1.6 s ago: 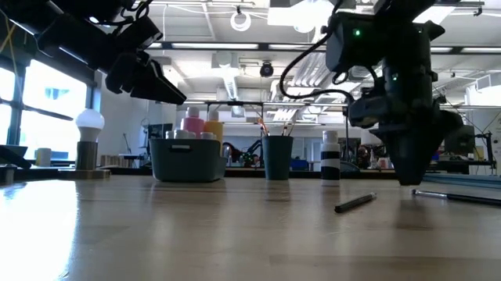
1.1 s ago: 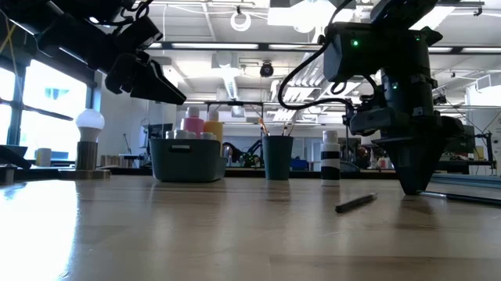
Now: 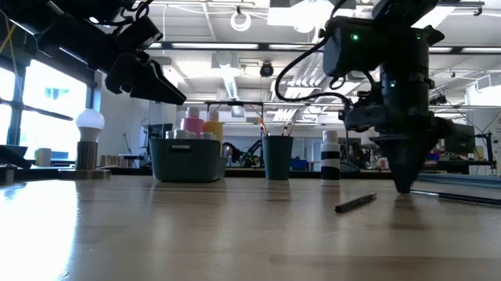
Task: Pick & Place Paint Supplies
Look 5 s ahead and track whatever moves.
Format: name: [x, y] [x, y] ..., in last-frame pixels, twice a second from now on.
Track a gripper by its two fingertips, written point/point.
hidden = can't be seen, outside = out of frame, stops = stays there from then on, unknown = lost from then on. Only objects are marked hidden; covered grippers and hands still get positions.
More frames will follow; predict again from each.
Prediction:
black paintbrush: [456, 197] [385, 141] [321, 92] [283, 74] [272, 82] [275, 96] [280, 110] [280, 123] [280, 136] [280, 147] [280, 151]
robot's right gripper: [400, 190]/[400, 190] [354, 138]/[354, 138] [293, 65]/[293, 65] [285, 43]/[285, 43] [279, 47]/[279, 47] [280, 76]/[280, 76] [284, 82]/[284, 82] [282, 104]/[282, 104] [279, 109]/[279, 109] [276, 108]/[281, 107] [282, 54]/[291, 53]

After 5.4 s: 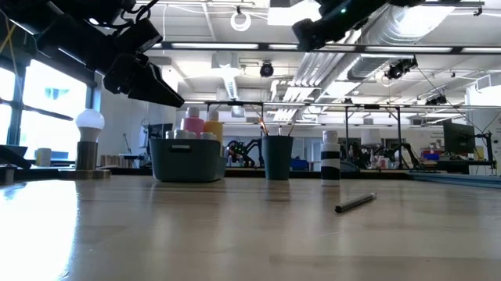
white paint bottle with black stripes: [330, 155] [330, 155] [330, 155] [330, 155] [330, 155] [330, 155] [330, 155] [330, 155] [330, 155] [325, 154] [305, 143]
robot's right gripper: [300, 47]/[307, 44] [329, 70]/[333, 69] [346, 99]/[348, 101] [338, 105]/[345, 108] [336, 114]/[348, 119] [332, 138]/[347, 141] [320, 137]/[334, 141] [319, 140]/[332, 143] [322, 141]/[329, 142] [321, 141]/[328, 142] [300, 128]/[307, 132]

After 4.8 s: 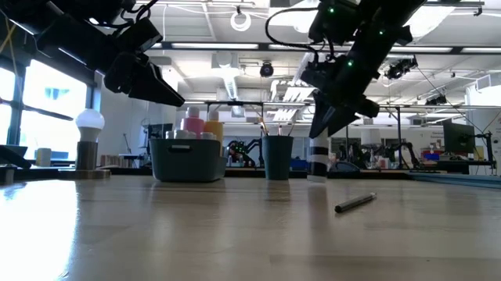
white paint bottle with black stripes: [318, 151] [285, 130] [265, 115] [254, 125] [246, 141] [241, 151] stops
robot's right gripper: [312, 136]/[319, 138] [283, 109]/[290, 114] [269, 91]/[274, 97] [237, 104]/[243, 109] [235, 122]/[241, 126] [237, 133]/[243, 136] [235, 132]/[244, 136] [238, 128]/[246, 134] [289, 94]/[291, 101] [320, 123]/[320, 125] [327, 132]/[327, 132]

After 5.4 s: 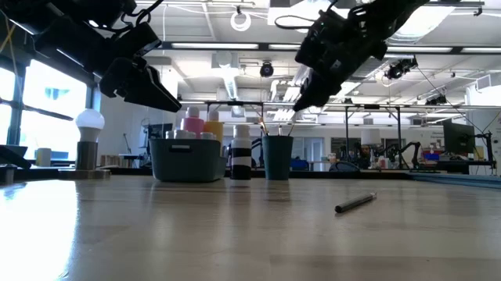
robot's left gripper: [182, 107]/[180, 109] [182, 107]/[180, 109] [182, 106]/[180, 108] [187, 100]/[185, 99] [189, 94]/[187, 91] [188, 97]/[186, 94] [188, 97]/[186, 92] [189, 95]/[187, 92] [189, 96]/[186, 92] [194, 86]/[193, 79] [198, 84]/[198, 82]
robot's right gripper: [294, 108]/[294, 108] [289, 102]/[289, 102] [328, 64]/[328, 64] [339, 50]/[339, 50] stops

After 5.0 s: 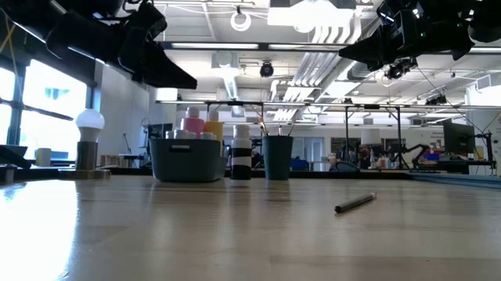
robot's left gripper: [198, 84]/[198, 82] [203, 89]/[204, 86] [220, 96]/[220, 93] [222, 110]/[223, 107] [232, 123]/[233, 119] [246, 138]/[249, 136] stops

